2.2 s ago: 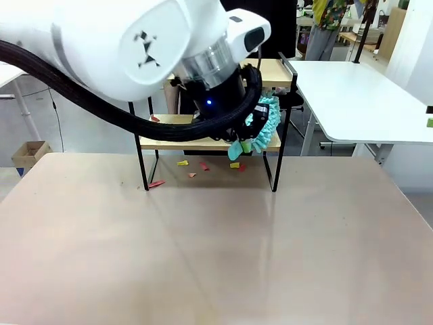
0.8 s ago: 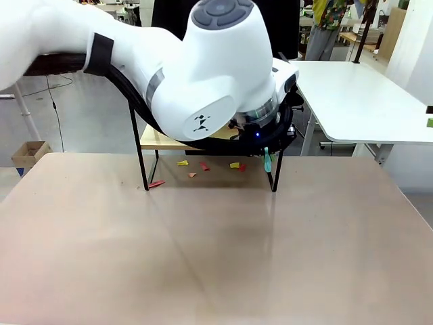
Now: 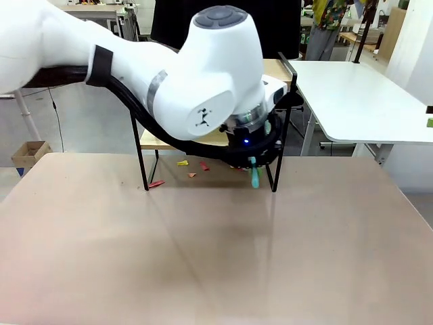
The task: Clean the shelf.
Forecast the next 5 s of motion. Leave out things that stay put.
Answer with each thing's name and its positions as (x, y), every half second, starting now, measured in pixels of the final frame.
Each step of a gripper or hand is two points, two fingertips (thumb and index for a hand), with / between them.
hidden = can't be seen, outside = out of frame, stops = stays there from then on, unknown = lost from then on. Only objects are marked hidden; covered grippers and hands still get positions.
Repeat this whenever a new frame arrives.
turquoise microfiber duster: (256, 137) (212, 132) (152, 133) (151, 128) (156, 123) (178, 132) (176, 164) (127, 207) (90, 230) stops
green paper scrap: hidden (177, 128) hidden hidden (173, 178) (173, 178) (173, 178) hidden (173, 178) stops
red paper scrap: hidden (155, 118) hidden hidden (132, 162) hidden hidden hidden (132, 162) stops
multicolored paper scraps: hidden (166, 127) hidden hidden (131, 182) (131, 182) (131, 182) hidden (131, 182) stops
robot's left gripper: (260, 173)/(255, 174) (210, 167)/(205, 167) (141, 172)/(135, 171) (130, 164)/(124, 164) (146, 147)/(140, 147) (144, 162)/(139, 161) (93, 190)/(92, 188) outside outside outside outside

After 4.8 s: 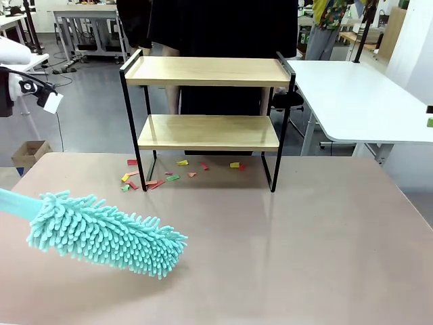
turquoise microfiber duster: (89, 232) (89, 232) (89, 232) (90, 231) (92, 230) (94, 230) (149, 205) (205, 191) (225, 192) (236, 180) (248, 185)
human hand on the right: outside (218, 122)/(218, 131) (206, 146)/(209, 156) (203, 153)/(206, 162) (203, 153)/(206, 162) (202, 154)/(206, 162) (215, 124)/(217, 133) outside outside outside outside
robot's left gripper: outside outside outside outside outside outside (40, 200)/(40, 199) (158, 205)/(153, 205) (187, 214)/(182, 214) (216, 205)/(210, 206) (237, 212)/(231, 213)

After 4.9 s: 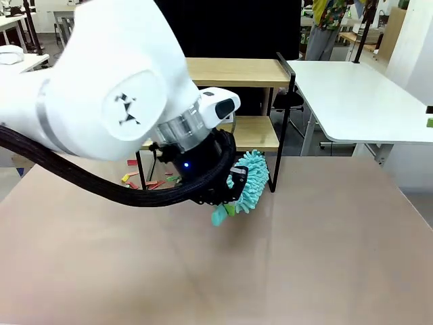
turquoise microfiber duster: (246, 184) (256, 187) (255, 184) (254, 182) (258, 181) (252, 188) (236, 186) (207, 185) (166, 185) (161, 182) (166, 179)
robot's left gripper: (232, 212)/(226, 213) (251, 218)/(245, 219) (253, 216)/(247, 216) (258, 210)/(253, 211) (268, 213)/(264, 214) (268, 223)/(263, 224) (255, 222)/(251, 222) (211, 216)/(206, 217) (157, 218)/(152, 219) (150, 214)/(145, 214) (159, 205)/(155, 206)

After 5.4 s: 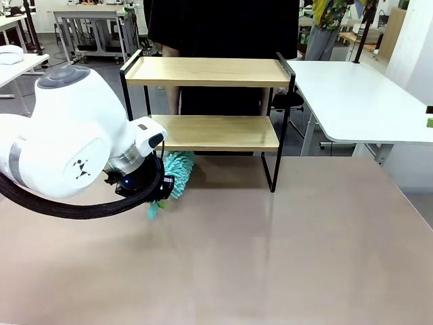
turquoise microfiber duster: (174, 179) (192, 180) (185, 186) (136, 197) (105, 213) (102, 215) (103, 215) (107, 204) (130, 193) (164, 188) (186, 185)
robot's left gripper: (162, 206)/(157, 206) (161, 207)/(157, 207) (126, 214)/(124, 213) (41, 206)/(41, 204) (2, 197)/(1, 195) (1, 197)/(0, 195) (1, 197)/(1, 195) (0, 193)/outside (41, 171)/(41, 169) (76, 185)/(77, 182) (90, 182)/(90, 180)
robot's right gripper: (427, 111)/(428, 122) (427, 111)/(428, 122) (427, 111)/(428, 122) (427, 111)/(428, 122) (427, 111)/(428, 122) (427, 111)/(428, 122) (427, 111)/(428, 122) (423, 106)/(426, 116) (376, 77)/(400, 81) (340, 102)/(369, 107) (334, 108)/(366, 116)

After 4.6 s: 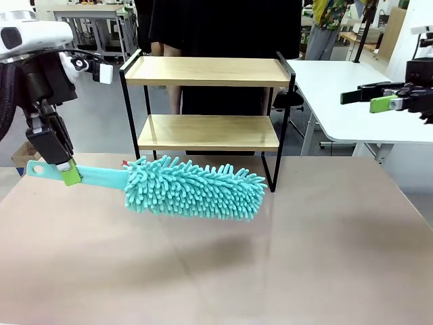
turquoise microfiber duster: (170, 187) (189, 184) (210, 171) (214, 167) (217, 163) (219, 161) (219, 162) (219, 162) (220, 163) stops
robot's left gripper: (75, 183)/(76, 181) (99, 181)/(100, 179) (119, 177)/(120, 174) (126, 171)/(128, 168) (128, 172)/(129, 168) (128, 172)/(129, 168) (128, 172)/(129, 168) (127, 172)/(128, 168) (127, 172)/(128, 169) (121, 178)/(129, 158) (103, 158)/(111, 140)
robot's right gripper: (342, 101)/(370, 105) (327, 112)/(361, 121) (313, 116)/(342, 128) (309, 117)/(328, 132) (302, 137)/(318, 152) (288, 149)/(302, 164) (267, 156)/(276, 168) (264, 161)/(267, 164) stops

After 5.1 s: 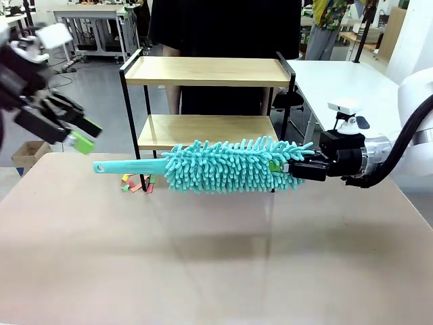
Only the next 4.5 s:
turquoise microfiber duster: (220, 166) (221, 162) (248, 122) (312, 27) (380, 21) (405, 59) (401, 83) (397, 91) (395, 94) (394, 94)
robot's left gripper: (94, 152)/(102, 136) (41, 156)/(54, 134) stops
robot's right gripper: (264, 163)/(266, 166) (264, 163)/(266, 166) (280, 120)/(281, 123) (354, 19)/(353, 20) outside outside (419, 104)/(414, 103) (420, 101)/(415, 100) stops

